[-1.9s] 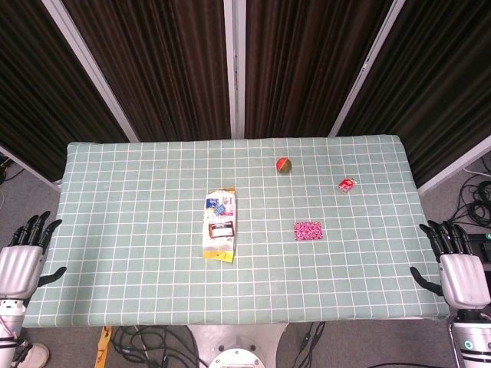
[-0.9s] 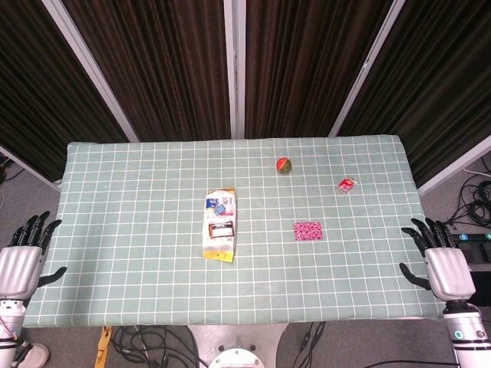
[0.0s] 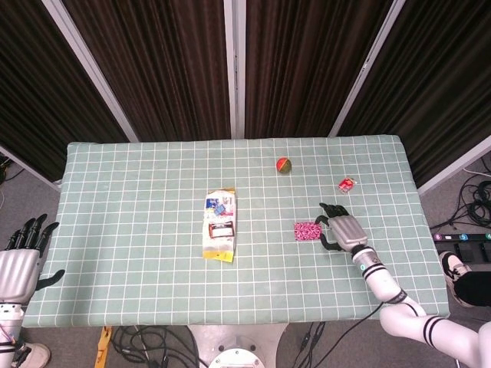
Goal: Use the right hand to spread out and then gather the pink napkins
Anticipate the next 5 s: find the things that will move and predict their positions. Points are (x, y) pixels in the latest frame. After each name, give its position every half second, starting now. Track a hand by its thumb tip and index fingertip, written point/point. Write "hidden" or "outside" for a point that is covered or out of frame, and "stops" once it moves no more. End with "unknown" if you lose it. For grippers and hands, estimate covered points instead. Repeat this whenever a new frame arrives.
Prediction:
pink patterned napkin: (308, 231) (308, 232) (310, 240) (312, 251) (312, 251) (313, 259) (313, 268) (313, 268) (312, 273) stops
pink patterned napkin: (308, 231) (308, 231) (309, 234) (310, 240) (310, 240) (311, 248) (312, 257) stops
right robot hand: (321, 234)/(315, 223) (314, 236)/(309, 225) (316, 245)/(310, 236) (319, 258)/(315, 249) (315, 248)/(311, 239) (316, 258)/(311, 250) (318, 267)/(312, 258) (319, 271)/(315, 263) (318, 282)/(313, 273) (318, 278)/(312, 268) (315, 282)/(309, 272)

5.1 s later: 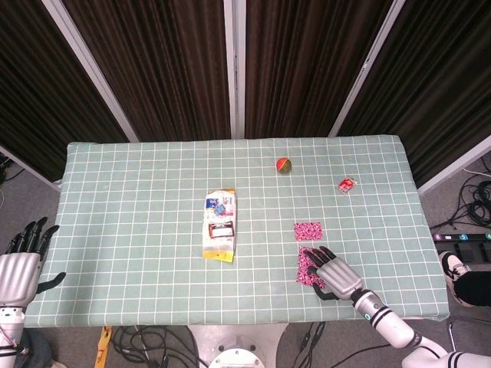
pink patterned napkin: (308, 231) (308, 231) (308, 231) (308, 231) (308, 231) (309, 231) (313, 236) (315, 264) (313, 273) stops
right robot hand: (314, 284)/(308, 274) (311, 257)/(308, 235) (308, 241)/(306, 221) (311, 241)/(306, 221) (309, 241)/(305, 221) (311, 241)/(306, 221) (315, 247)/(311, 226) (315, 275)/(313, 253) (311, 286)/(311, 265) stops

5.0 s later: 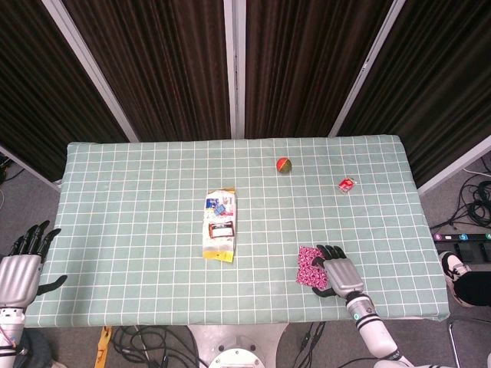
pink patterned napkin: (312, 257) (312, 257) (312, 257) (312, 257) (312, 257) (313, 257) (315, 258) (314, 269) (313, 276) stops
right robot hand: (312, 288)/(312, 265) (318, 269)/(319, 244) (318, 269)/(316, 245) (318, 269)/(317, 244) (317, 269)/(315, 245) (320, 268)/(317, 247) (322, 270)/(319, 249) (322, 281)/(320, 260) (333, 283)/(333, 259) (353, 275)/(354, 247) (374, 267)/(375, 234)

